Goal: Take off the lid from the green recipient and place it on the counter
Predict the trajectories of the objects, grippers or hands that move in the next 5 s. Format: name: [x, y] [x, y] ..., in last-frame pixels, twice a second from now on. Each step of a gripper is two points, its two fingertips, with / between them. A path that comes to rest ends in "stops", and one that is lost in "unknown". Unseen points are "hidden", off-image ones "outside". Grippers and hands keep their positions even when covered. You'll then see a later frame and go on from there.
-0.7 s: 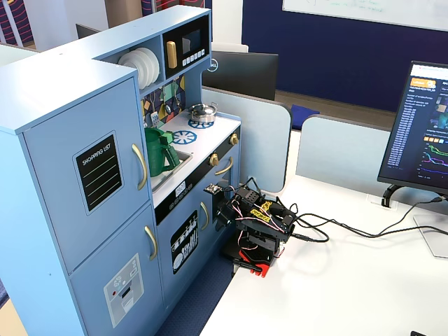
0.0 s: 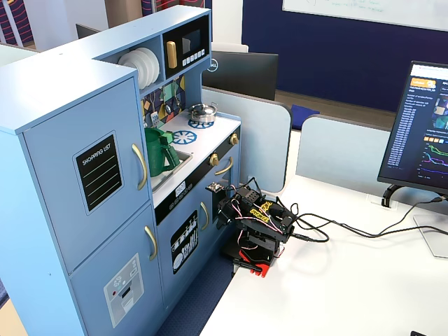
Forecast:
green lid: [155, 136] [155, 136] [155, 136] [155, 136] [155, 136] [155, 132] [156, 123] [169, 118] [188, 126] [190, 139] [190, 141]
gripper: [217, 229]/[219, 228] [189, 184]/[199, 175] [169, 154]/[183, 141] [162, 148]/[176, 136] [159, 145]/[170, 134] [158, 140]/[167, 130] [160, 129]/[169, 121] [174, 123]/[183, 117] [194, 130]/[203, 126] [193, 139]/[205, 135] [192, 140]/[210, 135]

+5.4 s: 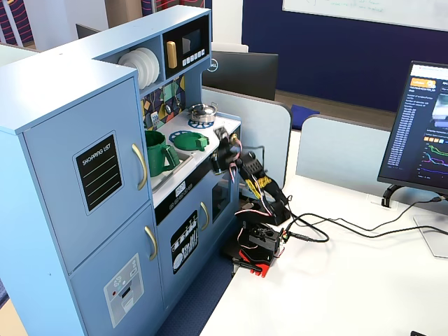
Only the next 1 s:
gripper: [211, 161]/[218, 158] [201, 216]/[213, 222] [210, 228]/[215, 228]

